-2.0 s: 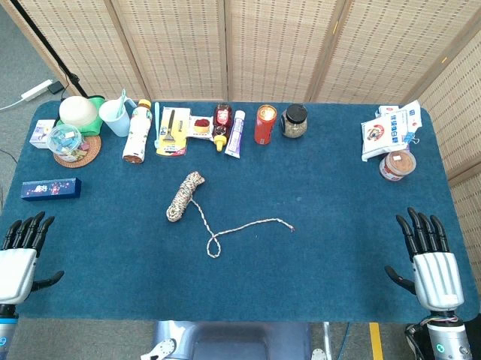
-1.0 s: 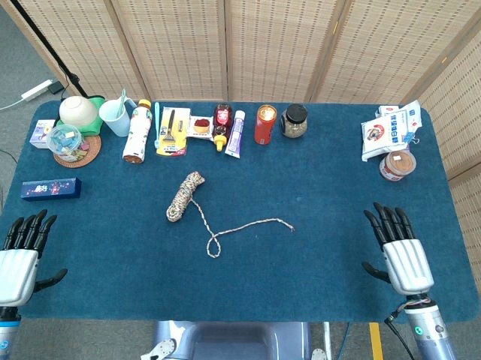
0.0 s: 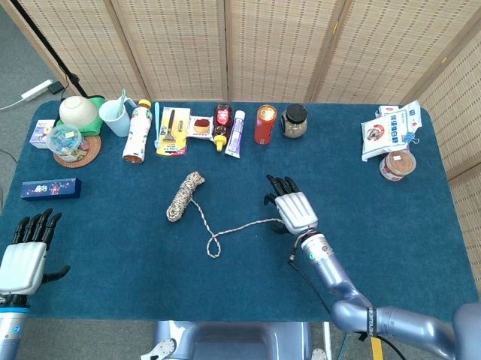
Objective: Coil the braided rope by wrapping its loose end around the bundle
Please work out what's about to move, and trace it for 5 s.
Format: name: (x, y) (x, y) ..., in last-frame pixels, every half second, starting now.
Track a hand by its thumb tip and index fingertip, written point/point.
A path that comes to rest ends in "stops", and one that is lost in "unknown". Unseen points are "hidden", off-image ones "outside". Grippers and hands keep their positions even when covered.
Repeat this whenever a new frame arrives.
left robot hand: (69, 267)/(61, 214) (67, 266)/(58, 212) (67, 266)/(58, 212) (68, 267)/(59, 213) (68, 267)/(59, 214) (68, 267)/(59, 214) (70, 266)/(61, 213) (90, 249)/(90, 197) (136, 229)/(139, 181) (181, 223)/(183, 176) (186, 217)/(185, 171)
right robot hand: (271, 226)/(265, 203) (262, 227)/(256, 210) (257, 227)/(253, 215) (257, 223)/(255, 218) (257, 223)/(256, 219) (256, 223)/(255, 220) (264, 220)/(262, 217) (278, 220)/(276, 215) (289, 220)/(288, 215) (295, 220)/(293, 216) (300, 219)/(298, 214)

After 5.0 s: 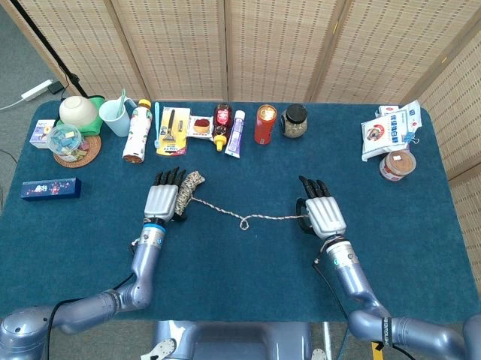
braided rope bundle: (199, 199) (200, 193) (201, 193) (201, 193) (193, 192) (190, 189) (197, 191) (216, 203) (234, 210) (237, 209) (238, 210)
left robot hand: (186, 217)/(185, 171) (180, 206)/(178, 165) (179, 204)/(178, 178) (175, 200)/(176, 182) (168, 198)/(170, 181) (166, 195)/(167, 177) (173, 197)/(176, 180) (194, 209)/(201, 192) (212, 219)/(222, 202) (216, 224)/(228, 205) (217, 225)/(228, 205)
right robot hand: (300, 219)/(298, 214) (302, 218)/(300, 214) (303, 218)/(301, 213) (303, 219)/(301, 214) (303, 220)/(301, 215) (303, 218)/(301, 214) (297, 210)/(296, 205) (285, 190)/(282, 184) (276, 159)/(274, 153) (281, 119)/(280, 112) (294, 113)/(295, 106)

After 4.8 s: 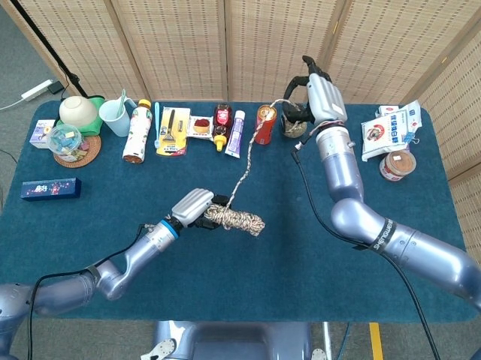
braided rope bundle: (238, 209) (240, 210) (240, 200) (241, 190) (243, 183) (244, 187) (247, 203) (247, 212) (241, 213) (244, 201) (245, 195)
left robot hand: (217, 225)/(228, 205) (216, 226)/(228, 204) (218, 213)/(226, 191) (223, 202)/(228, 178) (227, 193)/(231, 169) (230, 195)/(235, 173) (236, 212)/(243, 192) (230, 224)/(239, 203) (221, 224)/(232, 203) (224, 213)/(234, 191) (228, 206)/(235, 183)
right robot hand: (285, 105)/(286, 98) (307, 124)/(308, 117) (310, 151)/(310, 146) (295, 186)/(295, 180) (280, 218)/(280, 212) (266, 231)/(264, 224) (254, 211)/(251, 203) (261, 171)/(260, 164) (287, 160)/(286, 154) (281, 193)/(280, 186) (276, 218)/(275, 212)

